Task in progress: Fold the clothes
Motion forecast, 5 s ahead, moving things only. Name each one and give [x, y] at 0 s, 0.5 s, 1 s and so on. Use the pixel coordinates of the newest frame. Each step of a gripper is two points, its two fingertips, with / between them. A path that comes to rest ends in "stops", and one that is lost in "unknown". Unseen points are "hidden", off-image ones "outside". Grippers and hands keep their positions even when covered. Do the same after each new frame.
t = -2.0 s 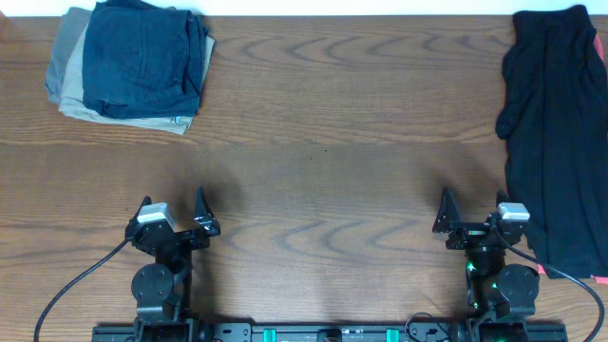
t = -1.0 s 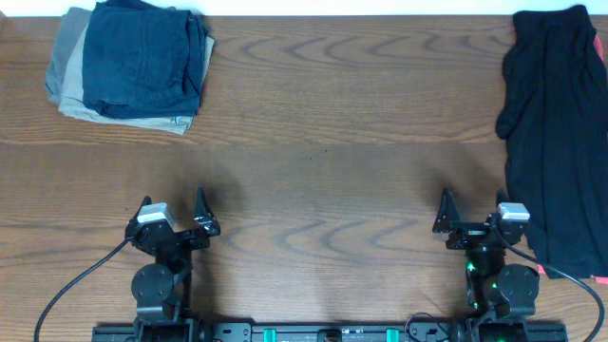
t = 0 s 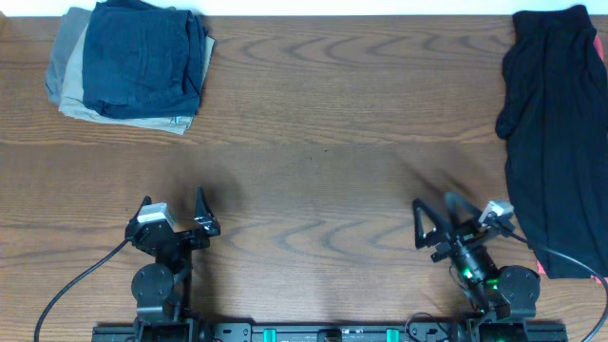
black polo shirt: [559, 143] [559, 143] [559, 143] [559, 143] [559, 143] [559, 143] [560, 143] [560, 142] [561, 142] [479, 135] [374, 133]
robot's right gripper: [416, 203]/[443, 196] [414, 213]/[432, 193] [440, 136]/[484, 138] [471, 73]/[524, 77] [496, 106]/[540, 106] [489, 104]/[529, 103] [482, 119]/[511, 117] [503, 121]/[503, 121] [529, 89]/[529, 89] [463, 32]/[463, 32] [264, 115]/[274, 106]

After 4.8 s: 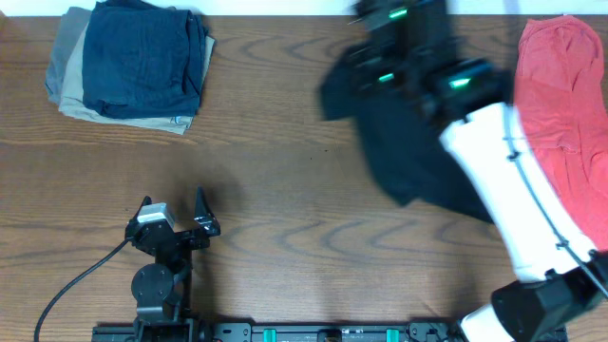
black polo shirt: [430, 131] [356, 138] [327, 146] [327, 146] [327, 146] [327, 146] [327, 146] [329, 147] [333, 147] [342, 147] [342, 148]
robot's right gripper: [336, 60]/[336, 60] [258, 135]/[300, 105] [354, 162]/[404, 148] [346, 208]/[389, 205] [345, 217]/[377, 219] [345, 219]/[375, 221] [355, 213]/[359, 213] [396, 204]/[396, 204] [450, 213]/[450, 213] [474, 215]/[474, 215] [471, 203]/[471, 203]

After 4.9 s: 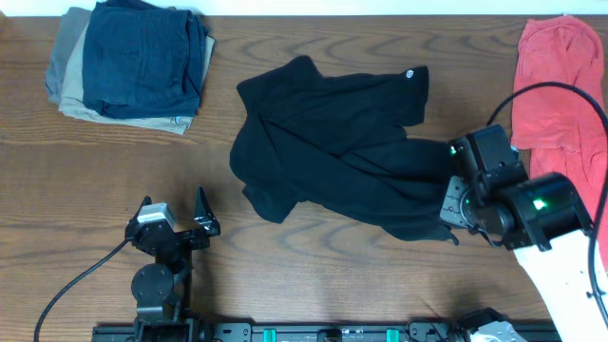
robot's left gripper: [150, 198]/[199, 189] [154, 197]/[203, 190] [200, 205]/[241, 207] [224, 186]/[262, 190] [220, 200]/[258, 198] [202, 200]/[241, 189] [211, 198]/[241, 186] [229, 190]/[259, 182] [243, 191]/[267, 187] [254, 190]/[254, 189] [201, 188]/[202, 188]
robot's right gripper: [466, 206]/[466, 206] [490, 196]/[490, 196] [476, 191]/[476, 191] [473, 192]/[473, 192] [472, 192]/[472, 192] [472, 192]/[472, 192] [472, 192]/[472, 192] [470, 192]/[470, 192] [470, 192]/[470, 192] [470, 194]/[470, 194] [467, 186]/[467, 186]

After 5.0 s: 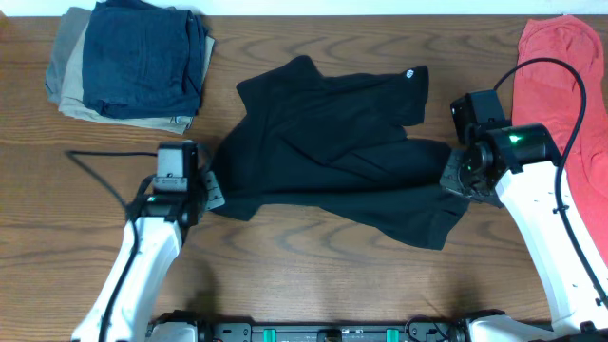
black polo shirt: [335, 152] [334, 154] [334, 154] [334, 154] [334, 154] [335, 154] [336, 158] [338, 175] [341, 221] [338, 242] [330, 230]
robot's left gripper: [204, 188]/[205, 188] [197, 191]/[198, 190] [198, 194]/[199, 194] [198, 194]/[199, 194] [198, 194]/[199, 194] [198, 194]/[199, 194] [197, 197]/[198, 197] [172, 201]/[173, 201] [113, 215]/[114, 215] [103, 237]/[105, 236] [157, 205]/[158, 205]
robot's right gripper: [468, 188]/[468, 188] [427, 189]/[456, 198] [420, 198]/[444, 204] [420, 194]/[440, 200] [416, 204]/[435, 209] [424, 207]/[424, 207] [437, 208]/[437, 208] [467, 191]/[467, 191] [510, 189]/[513, 191] [521, 183]/[522, 183] [478, 158]/[482, 159]

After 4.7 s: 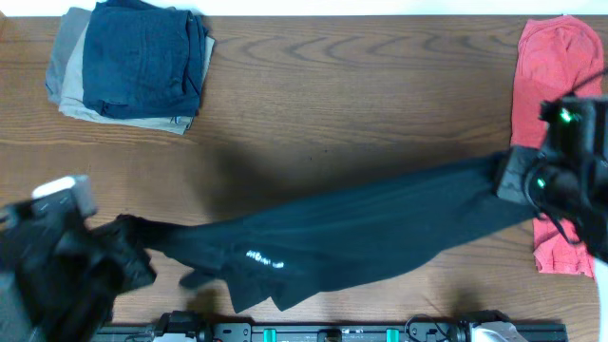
black polo shirt: [333, 233] [328, 227] [322, 228] [319, 229] [319, 229] [319, 229] [316, 229] stops
robot's left gripper: [128, 218]/[129, 218] [172, 200]/[173, 200] [184, 204]/[185, 204] [184, 203]/[185, 202] [185, 201]/[185, 200] [184, 200]/[186, 199] [178, 199]/[179, 199] [175, 206]/[176, 206] stops
robot's right gripper: [508, 167]/[508, 167] [456, 161]/[459, 162] [425, 173]/[433, 174] [417, 185]/[433, 186] [423, 185]/[425, 185] [425, 185]/[425, 185] [446, 172]/[446, 172] [424, 173]/[442, 175] [402, 184]/[417, 186] [408, 183]/[408, 183] [417, 180]/[417, 180]

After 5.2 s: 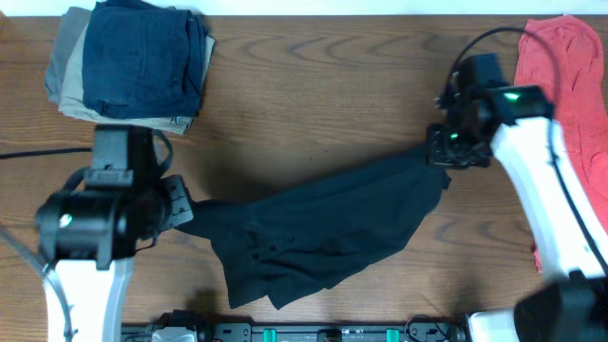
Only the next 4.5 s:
black polo shirt: [314, 224] [326, 214] [361, 181] [347, 33] [366, 76] [355, 109] [344, 142] [337, 171] [334, 183] [334, 184]
robot's left gripper: [170, 204]/[172, 203] [130, 204]/[132, 204] [161, 84]/[162, 84] outside [219, 78]/[220, 78] [230, 153]/[231, 153] [218, 188]/[219, 188] [209, 225]/[211, 225] [205, 231]/[230, 228] [210, 176]/[246, 173]
robot's right gripper: [435, 161]/[435, 161] [508, 161]/[508, 161] [528, 72]/[528, 72] outside [518, 86]/[518, 86] [482, 158]/[482, 158] [481, 207]/[481, 207] [485, 223]/[487, 224] [476, 221]/[496, 231] [465, 205]/[506, 225]

